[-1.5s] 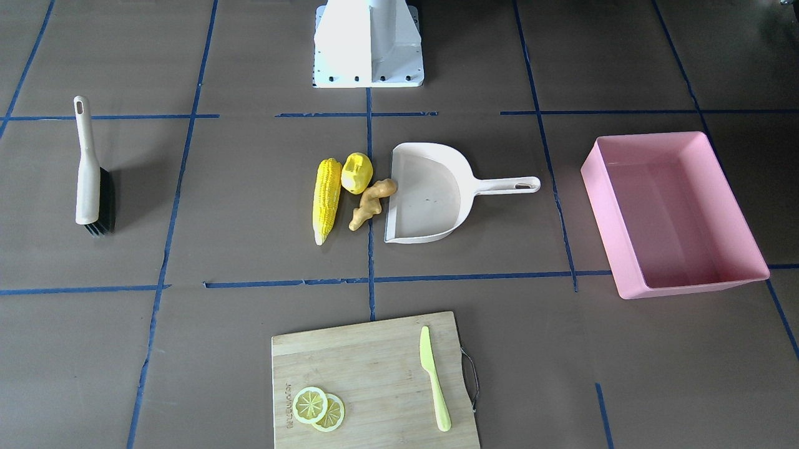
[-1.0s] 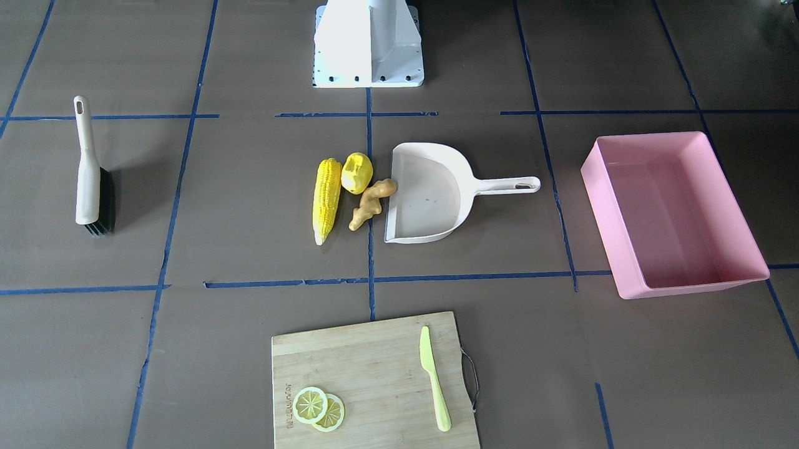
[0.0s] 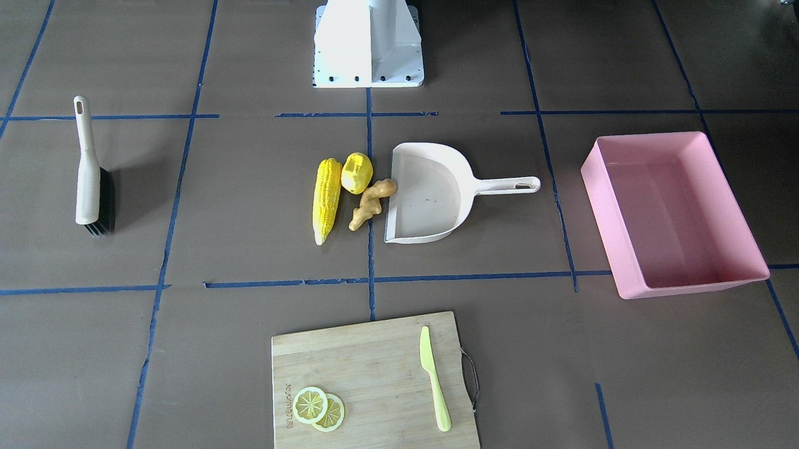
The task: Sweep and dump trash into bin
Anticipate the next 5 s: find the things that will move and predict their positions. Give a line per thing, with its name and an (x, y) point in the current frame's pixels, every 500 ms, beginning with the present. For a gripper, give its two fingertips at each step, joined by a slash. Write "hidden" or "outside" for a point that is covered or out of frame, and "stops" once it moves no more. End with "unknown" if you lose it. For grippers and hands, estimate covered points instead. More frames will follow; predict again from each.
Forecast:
robot's left gripper: outside outside/(793, 176) (754, 210)/(699, 183) (670, 209)/(621, 176) (620, 205)/(578, 170) (615, 204)/(574, 170) (606, 205)/(567, 172) (603, 204)/(564, 169) (604, 204)/(564, 169) (604, 204)/(564, 170) (584, 200)/(549, 163)
robot's right gripper: outside outside outside outside (66, 151)/(21, 155) (106, 147)/(63, 150) (114, 144)/(71, 145) (106, 144)/(79, 145) (106, 140)/(87, 140) (103, 139)/(91, 139) (111, 134)/(99, 135)

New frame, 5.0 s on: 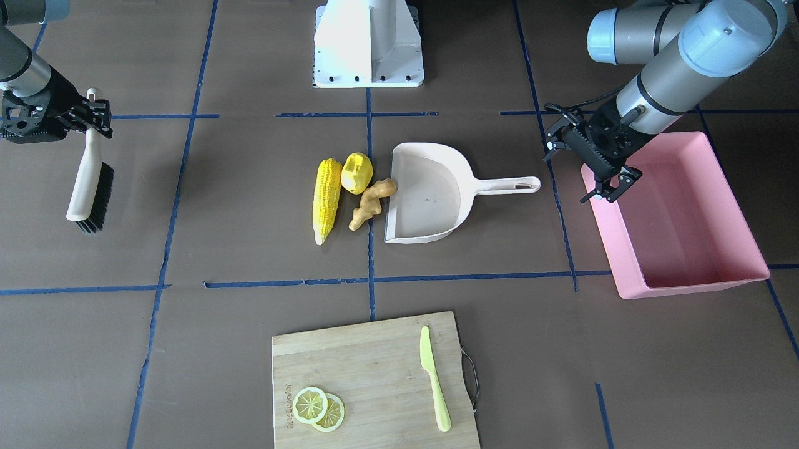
white brush with black bristles: (90, 175) (101, 175) (113, 176) (120, 179) (127, 183) (130, 183) (132, 183) (139, 183) (158, 182) (176, 180) (204, 177)
robot's left gripper: (583, 200)/(548, 163) (557, 197)/(536, 155) (533, 200)/(519, 160) (510, 198)/(501, 160) (502, 204)/(497, 167) (503, 207)/(498, 170) (502, 207)/(497, 171) (505, 203)/(503, 189) (511, 203)/(508, 190) (508, 190)/(505, 177) (501, 186)/(499, 174)
robot's right gripper: (112, 134)/(99, 135) (124, 132)/(112, 134) (134, 135)/(122, 137) (143, 138)/(131, 139) (150, 140)/(137, 141) (154, 140)/(142, 142) (156, 140)/(143, 142) (157, 140)/(144, 142) (167, 141)/(154, 142) (195, 138)/(182, 139) (214, 133)/(202, 134)

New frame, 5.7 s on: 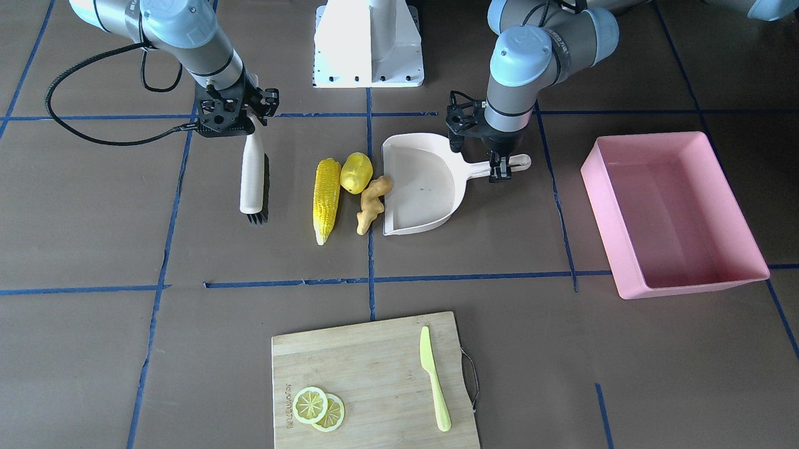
white brush with black bristles: (255, 170) (270, 171) (286, 172) (297, 171) (306, 170) (328, 170) (354, 170) (380, 170) stops
yellow corn cob: (326, 200) (326, 200) (326, 200) (327, 200) (329, 200) (350, 197) (376, 194) (401, 192) (408, 188) (408, 185) (409, 182)
yellow potato: (357, 172) (357, 172) (357, 172) (357, 172) (357, 172) (377, 169) (402, 166) (426, 163) (429, 160) (426, 157) (422, 154)
ginger root: (372, 203) (372, 203) (372, 203) (372, 203) (372, 203) (389, 204) (410, 205) (431, 206) (433, 203) (430, 199) (427, 196)
robot's right gripper: (266, 121)/(253, 122) (279, 127)/(266, 128) (291, 125)/(279, 125) (306, 126)/(295, 127) (311, 124)/(300, 125) (319, 123)/(307, 124) (347, 124)/(335, 125) (382, 124)/(370, 125) (392, 124)/(381, 126) (395, 125)/(383, 126) (388, 132)/(376, 133)

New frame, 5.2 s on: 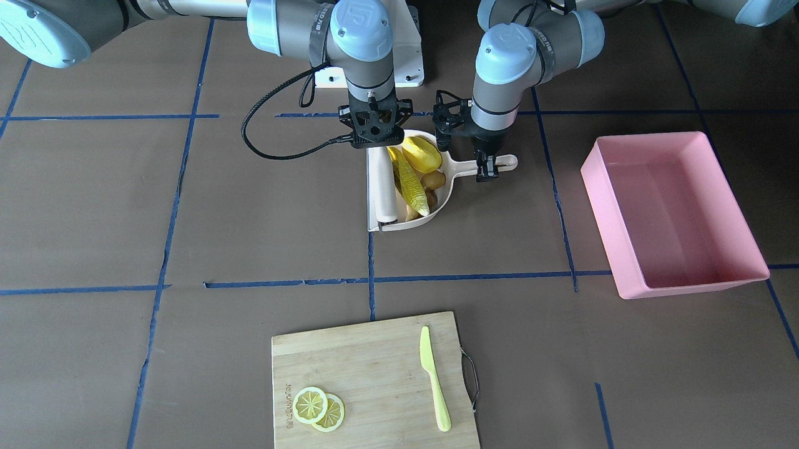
white brush with black bristles: (383, 175) (354, 168) (325, 162) (288, 160) (225, 175) (161, 189) (101, 204) (43, 218) (29, 215) (16, 212) (2, 210)
white dustpan: (419, 178) (416, 175) (413, 172) (421, 166) (467, 151) (514, 136) (591, 140) (667, 145) (704, 150) (742, 155) (779, 160)
yellow corn cob: (409, 181) (406, 178) (403, 175) (412, 169) (463, 153) (514, 137) (595, 140) (674, 144) (713, 151) (752, 158) (790, 164)
yellow potato: (421, 153) (419, 150) (416, 146) (424, 140) (470, 122) (515, 104) (584, 104) (652, 105) (690, 114) (728, 122) (765, 131)
ginger root: (426, 195) (423, 193) (420, 192) (429, 188) (479, 174) (530, 160) (609, 165) (685, 171) hidden hidden hidden
robot's left gripper: (482, 182)/(480, 169) (473, 178)/(471, 165) (473, 177)/(472, 164) (481, 179)/(478, 165) (524, 162)/(519, 148) (589, 135)/(582, 121) (658, 122)/(648, 107) (729, 120)/(716, 106) (771, 113)/(756, 101) outside/(789, 100) outside
robot's right gripper: (387, 131)/(375, 133) (377, 117)/(364, 118) (354, 101)/(341, 102) (309, 111)/(295, 111) (255, 120)/(240, 120) (182, 132)/(166, 133) (116, 147)/(98, 149) (60, 161)/(41, 164) (22, 164)/(4, 167) (12, 154)/outside (14, 147)/outside

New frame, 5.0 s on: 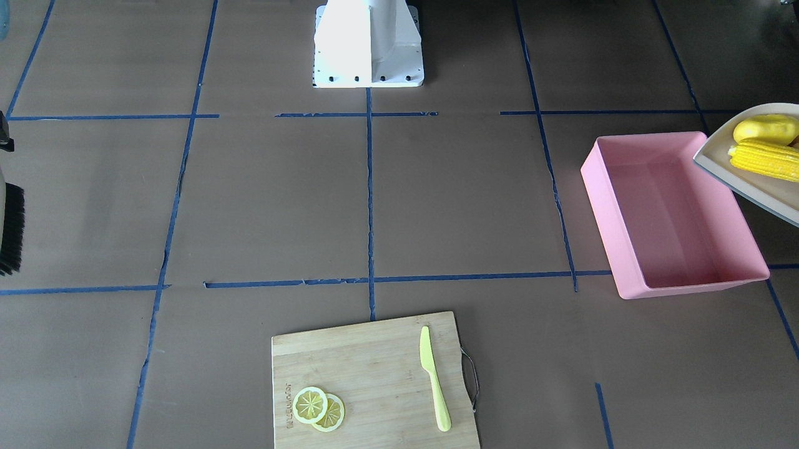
white brush with black bristles: (1, 210) (14, 201) (26, 192) (39, 184) (53, 180) (60, 184) (67, 187) (74, 189) (80, 188) stops
yellow corn cob: (791, 165) (745, 200) (698, 234) (662, 262) stops
yellow potato: (767, 131) (770, 137) (773, 143) (775, 147) (771, 145) (764, 147) (756, 148) (750, 150) (745, 151) (737, 153) (701, 164)
ginger root: hidden hidden hidden (750, 187) (629, 199) (625, 196) (622, 193) stops
robot's right gripper: (14, 147)/outside (17, 140)/(1, 142) (39, 138)/(25, 139) (64, 137)/(50, 137) (75, 134)/(62, 133) (90, 142)/(78, 142) (99, 144)/(87, 143) (103, 144)/(78, 142) (108, 143)/(67, 140) stops

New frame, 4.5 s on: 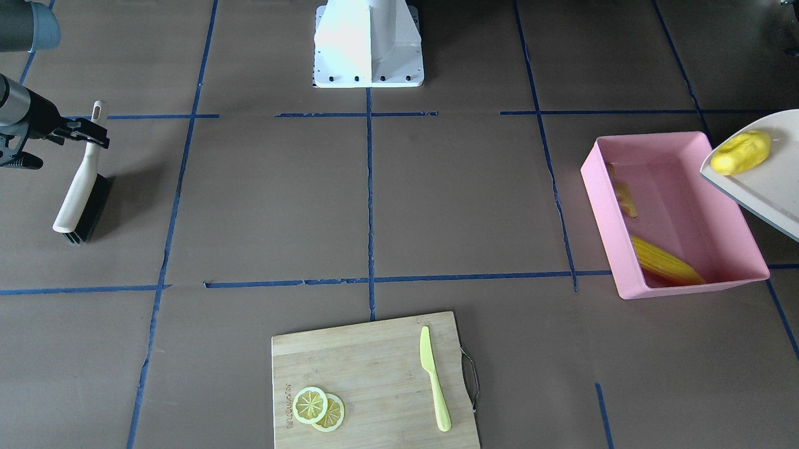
white dustpan: (788, 167) (792, 164) (796, 160) (791, 156) (752, 153) (713, 149) (652, 144) (582, 138) (512, 131) (487, 147) (466, 164)
yellow potato: (740, 152) (705, 163) (669, 174) (640, 182) stops
robot's left gripper: outside outside outside outside outside outside (742, 107)/(728, 94) (650, 110)/(642, 96) (588, 127)/(583, 113) (548, 165)/(545, 153) (521, 181)/(519, 169)
robot's right gripper: (109, 143)/(67, 140) (109, 143)/(68, 140) (109, 141)/(67, 139) (66, 151)/(21, 147) (13, 157)/outside outside outside outside outside outside outside

